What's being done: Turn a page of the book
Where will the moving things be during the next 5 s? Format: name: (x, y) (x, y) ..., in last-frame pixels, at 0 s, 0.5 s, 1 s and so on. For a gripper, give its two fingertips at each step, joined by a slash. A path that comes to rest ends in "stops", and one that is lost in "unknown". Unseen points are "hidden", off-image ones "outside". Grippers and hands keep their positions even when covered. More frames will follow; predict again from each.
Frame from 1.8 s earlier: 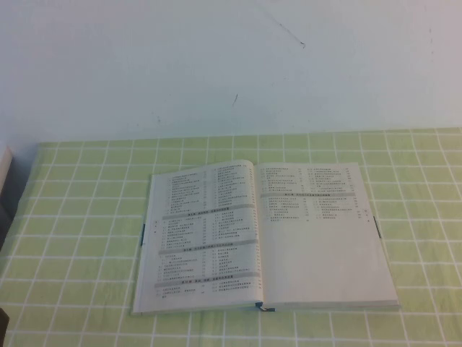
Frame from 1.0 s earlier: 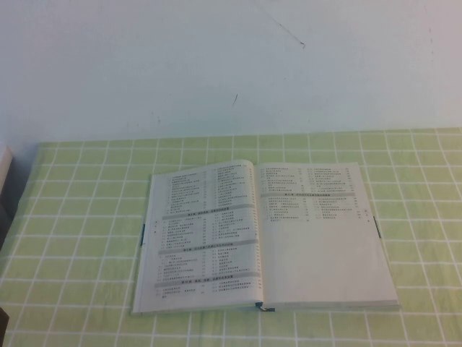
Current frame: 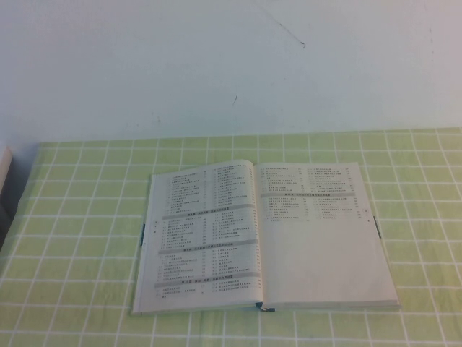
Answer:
robot's left gripper: outside outside (46, 190)/(47, 190) (50, 163)/(50, 163) outside (146, 182)/(146, 182) (234, 208)/(234, 208) (242, 229)/(242, 229) stops
robot's right gripper: outside outside outside outside outside outside outside (432, 227)/(442, 223) (386, 193)/(408, 190) (363, 202)/(381, 202) (360, 205)/(377, 205)

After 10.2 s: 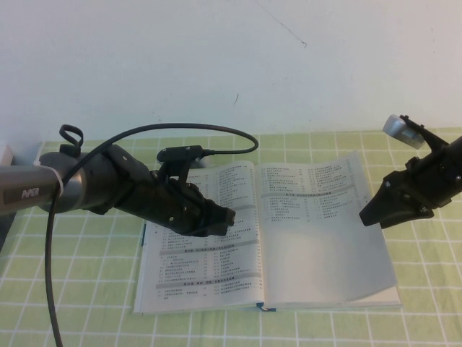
printed book page: (322, 232) (319, 231) (320, 231) (316, 230) (312, 228) (309, 227) (305, 226) (303, 225) (301, 225) stops
robot's left gripper: (242, 230)/(242, 230) (242, 230)/(242, 230) (242, 230)/(242, 230) (243, 228)/(243, 228) (245, 216)/(245, 216) (243, 181)/(243, 181) (257, 178)/(257, 179) (297, 176)/(297, 176) (406, 233)/(406, 234) (425, 283)/(425, 283) (405, 282)/(405, 282)
robot's right gripper: (361, 203)/(374, 205) (355, 197)/(366, 200) (357, 200)/(369, 203) (345, 196)/(357, 199) (337, 190)/(348, 193) (331, 181)/(342, 184) (325, 182)/(335, 184) (318, 183)/(328, 185) stops

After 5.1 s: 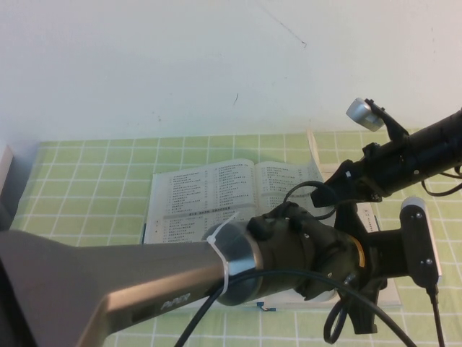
open book: (263, 237) (263, 237) (263, 237) (263, 237) (263, 237) (263, 237) (263, 237) (263, 237) (258, 235) (254, 232) (252, 232)
printed book page: (298, 224) (296, 224) (296, 223) (298, 223) (300, 222) (301, 221) (301, 221) (301, 221) (296, 216) (281, 213) (234, 220)
robot's left gripper: (400, 282)/(400, 282) (376, 273)/(376, 273) (372, 275)/(372, 275) (363, 279)/(364, 279) (364, 280)/(364, 280) (364, 280)/(364, 280) (364, 280)/(364, 280) (363, 280)/(363, 280) (349, 271)/(349, 271) (313, 231)/(313, 231) (246, 212)/(246, 212)
robot's right gripper: (315, 185)/(325, 185) (315, 185)/(324, 185) (315, 186)/(324, 185) (315, 188)/(325, 187) (347, 169)/(356, 167) (381, 147)/(382, 147) (356, 153)/(356, 153) (342, 177)/(342, 177) (327, 181)/(327, 181) (328, 184)/(328, 184) (329, 185)/(329, 185)

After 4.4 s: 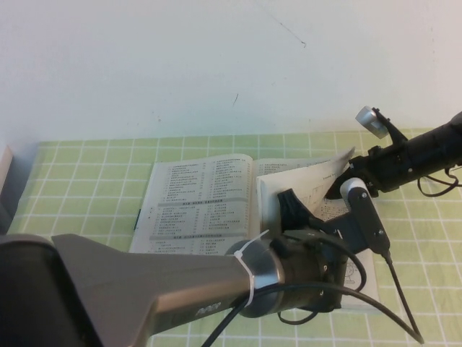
open book: (254, 232) (252, 232) (251, 231) (267, 234) (279, 236) stops
printed book page: (290, 211) (244, 218) (197, 226) (214, 230) (231, 233) stops
robot's left gripper: (320, 236)/(320, 236) (266, 212)/(266, 212) (227, 237)/(227, 237) (254, 250)/(254, 250) (271, 249)/(271, 249) (230, 119)/(230, 119) (87, 169)/(87, 169) (19, 254)/(19, 254) (22, 265)/(22, 265) stops
robot's right gripper: (329, 184)/(329, 184) (329, 185)/(329, 185) (330, 184)/(330, 184) (350, 162)/(350, 162) (362, 124)/(362, 124) (398, 57)/(398, 57) (437, 96)/(437, 96) outside outside outside outside

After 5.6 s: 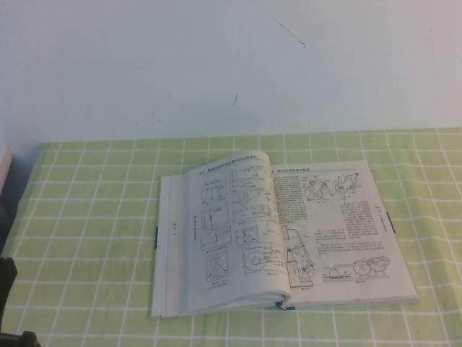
robot's left gripper: (22, 265)/(22, 265) (22, 265)/(22, 265) (22, 265)/(22, 265) (22, 265)/(22, 265) (22, 265)/(22, 265) (22, 265)/(22, 265) (34, 278)/(34, 278) outside outside stops

